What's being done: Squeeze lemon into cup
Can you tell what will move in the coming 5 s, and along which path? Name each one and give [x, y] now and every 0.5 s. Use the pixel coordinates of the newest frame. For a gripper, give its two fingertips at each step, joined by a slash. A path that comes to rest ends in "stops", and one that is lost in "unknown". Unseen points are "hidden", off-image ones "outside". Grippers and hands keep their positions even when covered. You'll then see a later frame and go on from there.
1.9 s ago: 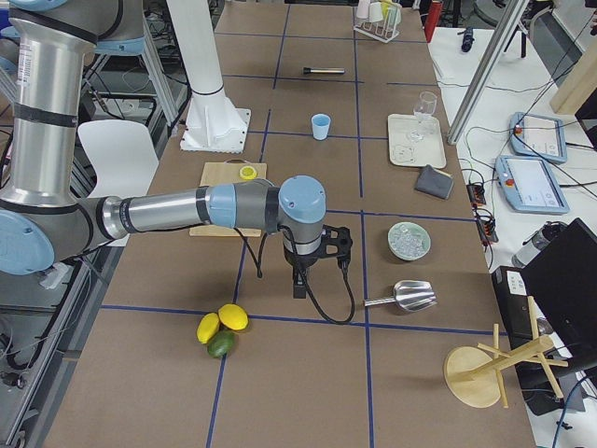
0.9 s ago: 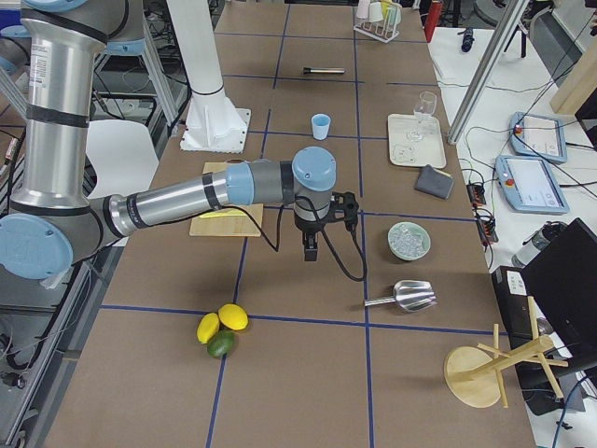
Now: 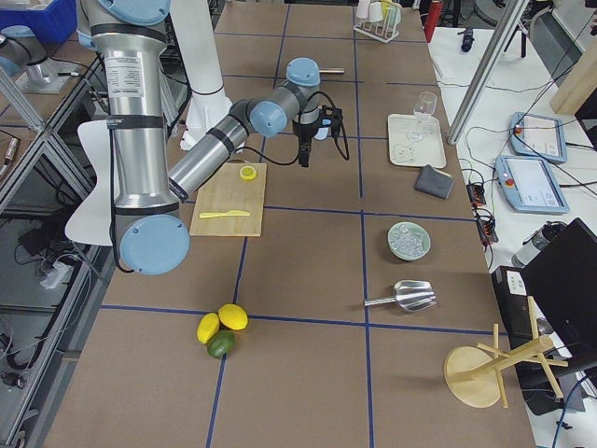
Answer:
yellow lemon slice: [247, 172] [247, 172] [247, 172] [247, 172] [247, 172] [247, 172] [248, 172] [249, 173] [252, 171] [255, 169] [260, 162]
robot's right gripper: [308, 145]/[306, 167] [286, 137]/[282, 157] [269, 144]/[264, 162] [258, 155]/[254, 173] [255, 163]/[251, 180] [251, 163]/[248, 180] [250, 163]/[247, 180] [250, 165]/[247, 180] [252, 168]/[250, 180] [256, 167]/[254, 178] [257, 161]/[255, 171]

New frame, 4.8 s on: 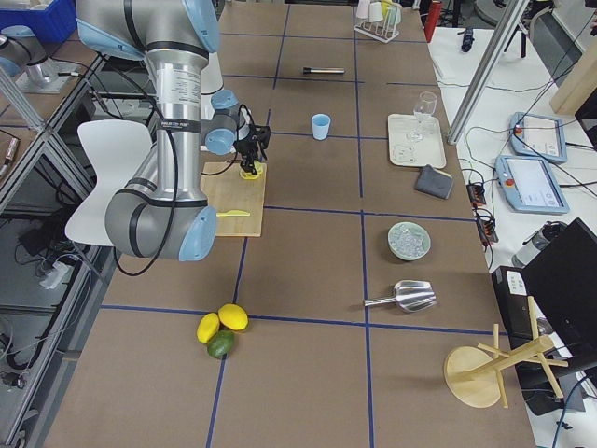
yellow lemon slice: [257, 168] [264, 155] [275, 141] [296, 123] [318, 105] [321, 111] [322, 117] hidden hidden hidden hidden
robot's right gripper: [257, 165]/[255, 175] [259, 155]/[256, 165] [274, 136]/[271, 146] [300, 108]/[297, 118] [317, 103]/[314, 111] [325, 105]/[322, 114] [328, 109]/[325, 117] [328, 107]/[324, 119] [329, 107]/[325, 122] [331, 130]/[333, 145] [342, 164]/[349, 182]

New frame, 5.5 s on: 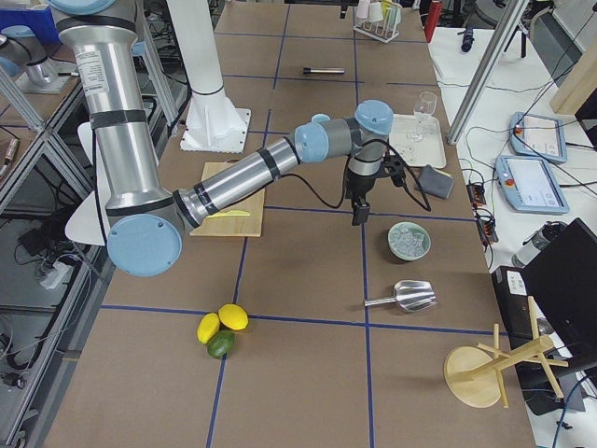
metal muddler with black tip: [324, 71] [324, 71] [324, 71] [324, 71] [324, 70] [326, 69] [329, 65] [336, 58] [343, 50] [342, 47] [340, 45]
robot's left gripper: [342, 10]/[341, 19] [333, 35]/[334, 44] [331, 50]/[331, 60] [328, 61]/[327, 71] [326, 65]/[325, 75] [325, 70]/[325, 74] [332, 63]/[332, 67] [352, 49]/[351, 52] [348, 48]/[347, 51] [344, 47]/[342, 50] [346, 43]/[344, 46]
robot's right gripper: [348, 200]/[355, 225] [355, 229]/[361, 256] [359, 239]/[363, 267] [362, 237]/[366, 266] [363, 235]/[366, 265] [363, 234]/[366, 264] [362, 235]/[365, 265] [361, 237]/[364, 267] [359, 240]/[361, 270] stops

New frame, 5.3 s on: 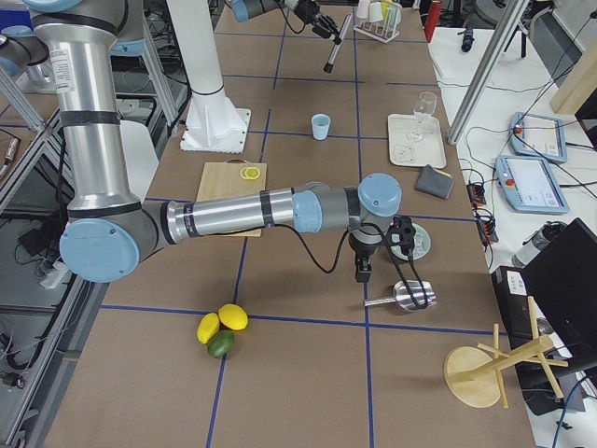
metal muddler with black tip: [339, 43] [331, 57] [325, 71] [324, 80] [324, 89] [324, 96] [325, 99] [325, 103] [328, 94] [333, 73] [334, 60]
robot's left gripper: [343, 41]/[341, 43] [332, 51]/[330, 54] [328, 67]/[326, 70] [326, 78]/[324, 81] [327, 85]/[325, 89] [327, 94]/[326, 98] [328, 99]/[326, 103] [328, 101]/[326, 105] [333, 91]/[331, 95] [338, 70]/[335, 73] [341, 64]/[337, 66]

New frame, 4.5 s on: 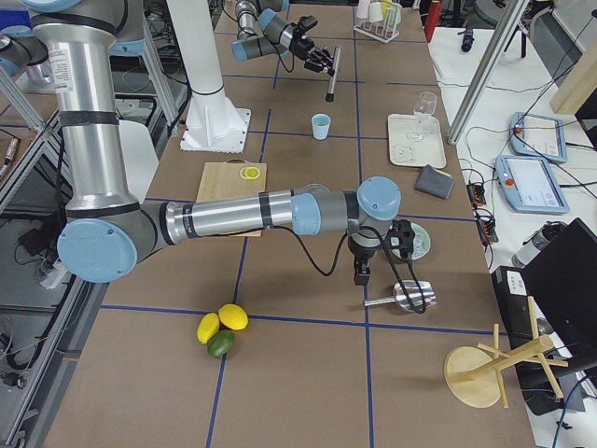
metal muddler with black tip: [333, 74] [334, 60] [334, 47] [335, 40] [336, 43] [335, 50] [333, 58] [331, 59] stops
robot's left gripper: [338, 71]/[334, 74] [341, 64]/[337, 66] [340, 47]/[337, 47] [334, 42]/[333, 43] [336, 44]/[335, 47] [338, 51]/[337, 55] [335, 58]/[334, 62] [331, 57]/[330, 61] [328, 56]/[328, 60] [331, 49]/[329, 62] [351, 29]/[350, 42]
robot's right gripper: [356, 248]/[358, 279] [355, 248]/[357, 279] [355, 247]/[356, 278] [352, 245]/[354, 276] [350, 245]/[351, 276] [348, 243]/[350, 274] [346, 241]/[348, 272] [342, 239]/[343, 270] stops

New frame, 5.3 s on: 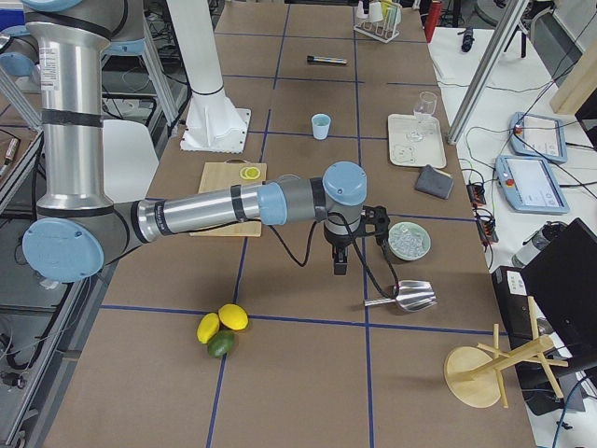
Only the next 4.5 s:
robot's left gripper: [366, 1]/[364, 15] outside outside outside stops
robot's right gripper: [338, 238]/[339, 269] [334, 238]/[335, 269] [331, 238]/[332, 269] [331, 238]/[332, 269] [331, 238]/[331, 269] [331, 238]/[331, 269] [331, 237]/[331, 268] [330, 238]/[330, 269] [327, 245]/[327, 276] [323, 260]/[323, 291]

